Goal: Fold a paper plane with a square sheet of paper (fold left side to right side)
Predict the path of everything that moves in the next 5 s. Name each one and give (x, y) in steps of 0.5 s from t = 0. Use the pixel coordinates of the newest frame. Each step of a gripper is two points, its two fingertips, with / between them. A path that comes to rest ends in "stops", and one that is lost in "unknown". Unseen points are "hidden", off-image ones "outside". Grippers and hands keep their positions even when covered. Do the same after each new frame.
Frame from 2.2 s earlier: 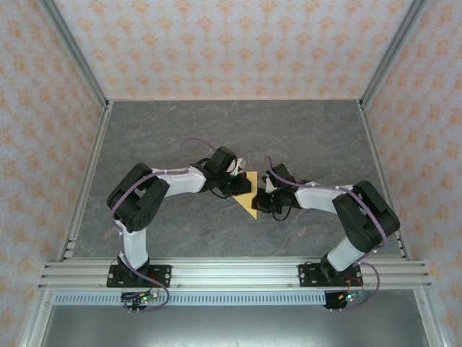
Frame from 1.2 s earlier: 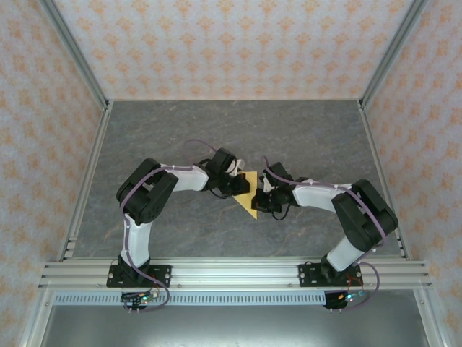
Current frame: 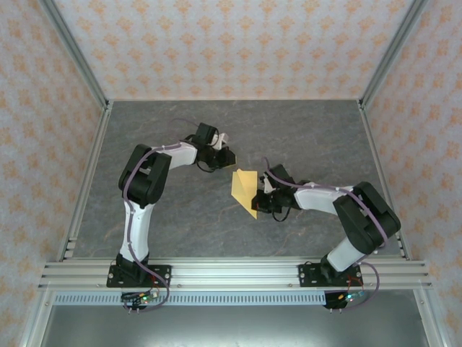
yellow folded paper: (246, 190) (248, 191) (248, 192) (248, 187) (250, 168) (253, 167) (257, 166) (257, 168) (256, 170) (253, 176) (249, 184)
robot's left gripper: (233, 163)/(235, 163) (223, 166)/(230, 163) (238, 181)/(246, 178) (250, 177)/(250, 177) (252, 152)/(252, 152) (258, 149)/(258, 149) (260, 149)/(260, 149) (259, 151)/(259, 151) (224, 148)/(236, 146) (176, 155)/(195, 156) (163, 157)/(184, 157)
robot's right gripper: (254, 208)/(254, 208) (258, 191)/(268, 192) (269, 190)/(280, 192) (267, 192)/(286, 197) (261, 184)/(271, 192) (255, 177)/(260, 185) (254, 175)/(255, 178) (255, 177)/(256, 178) (257, 182)/(257, 182) (254, 184)/(255, 184) (255, 193)/(255, 192)

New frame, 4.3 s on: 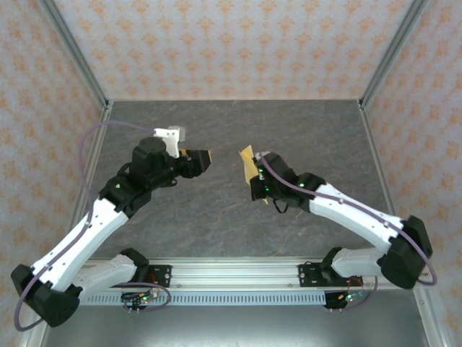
yellow folded paper: (255, 172) (251, 181) (247, 190) (246, 194) (245, 196) (247, 197) (248, 198) (248, 198) (240, 188) (243, 183) (244, 188)
robot's left gripper: (192, 152)/(209, 153) (164, 157)/(184, 156) (163, 159)/(184, 158) (167, 163)/(189, 161) (200, 176)/(216, 171) (224, 187)/(238, 183) (236, 183)/(241, 181) (238, 182)/(238, 182) (235, 174)/(235, 174) (236, 170)/(236, 170) (236, 170)/(236, 170)
robot's right gripper: (254, 184)/(255, 183) (255, 186)/(255, 186) (254, 195)/(255, 195) (239, 205)/(254, 191) (252, 189)/(276, 185) (260, 185)/(279, 190) (263, 186)/(281, 193) (269, 182)/(283, 192) (260, 182)/(269, 188) (254, 177)/(257, 178) (252, 178)/(253, 178)

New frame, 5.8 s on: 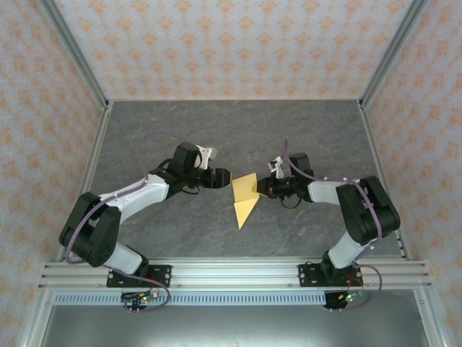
robot's left gripper: (218, 177)/(231, 178) (236, 204)/(250, 212) (244, 208)/(258, 217) (242, 209)/(252, 216) (244, 211)/(248, 214) (246, 213)/(247, 213) (252, 207)/(252, 207) (254, 207)/(254, 207) (249, 203)/(249, 203) stops
robot's right gripper: (253, 190)/(254, 190) (257, 192)/(257, 192) (257, 192)/(258, 192) (257, 190)/(257, 191) (257, 191)/(257, 191) (257, 189)/(260, 192) (275, 173)/(287, 180) (265, 186)/(276, 192) (258, 186)/(266, 191) (253, 187)/(260, 191) (249, 183)/(255, 187)

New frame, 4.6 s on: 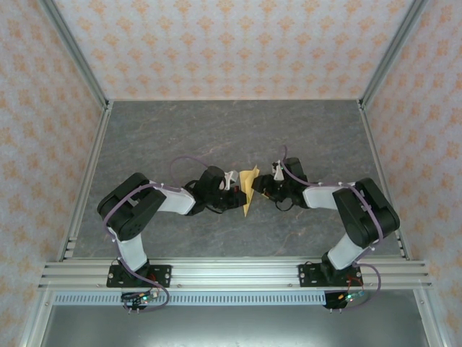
robot's left gripper: (249, 201)/(249, 201) (248, 202)/(248, 202) (247, 203)/(249, 202) (238, 196)/(243, 194) (239, 188)/(243, 186) (241, 187)/(245, 185) stops
robot's right gripper: (252, 186)/(259, 190) (249, 183)/(255, 187) (248, 184)/(255, 188) (248, 184)/(255, 188) (248, 184)/(255, 188) (248, 184)/(255, 188) (248, 183)/(255, 187) (247, 181)/(257, 187) (245, 175)/(254, 182) stops

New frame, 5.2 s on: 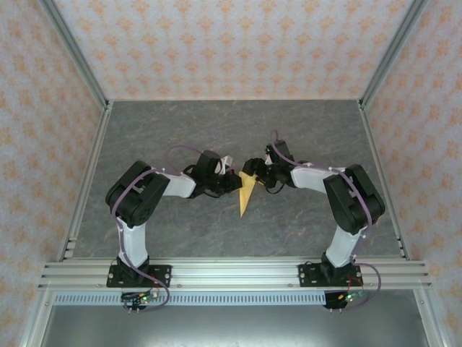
robot's right gripper: (244, 171)/(256, 179) (244, 170)/(256, 177) (243, 169)/(256, 177) (243, 170)/(256, 177) (243, 170)/(256, 177) (243, 170)/(256, 177) (250, 173)/(257, 176) (252, 180)/(252, 181) stops

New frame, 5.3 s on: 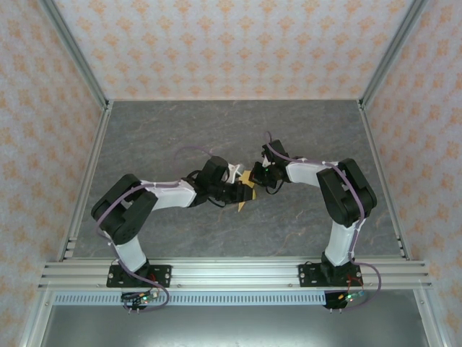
robot's left gripper: (252, 198)/(255, 197) (252, 200)/(254, 199) (249, 199)/(253, 198) (247, 203)/(250, 202) stops

